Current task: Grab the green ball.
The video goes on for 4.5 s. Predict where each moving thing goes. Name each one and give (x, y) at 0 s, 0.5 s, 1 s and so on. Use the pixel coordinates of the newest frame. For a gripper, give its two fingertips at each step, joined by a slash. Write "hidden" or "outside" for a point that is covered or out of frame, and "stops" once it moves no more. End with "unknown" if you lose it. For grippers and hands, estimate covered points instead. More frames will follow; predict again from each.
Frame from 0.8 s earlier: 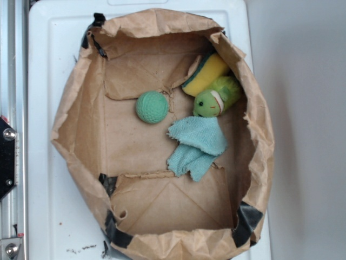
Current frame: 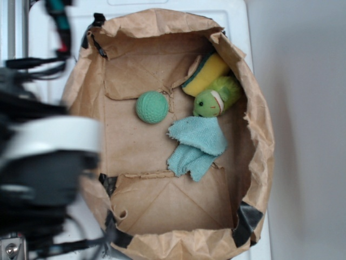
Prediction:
green ball: (152, 107) hidden hidden (152, 107) (152, 107) (152, 108) (153, 108) hidden (142, 116) (139, 118)
robot's right gripper: (70, 133)/(75, 215) (146, 114)/(146, 186) (171, 106)/(158, 168) (179, 81)/(169, 134) (197, 75)/(190, 123) (202, 87)/(195, 134) (194, 99)/(185, 143) (188, 113)/(183, 138) (190, 118)/(186, 137) (195, 116)/(191, 134)

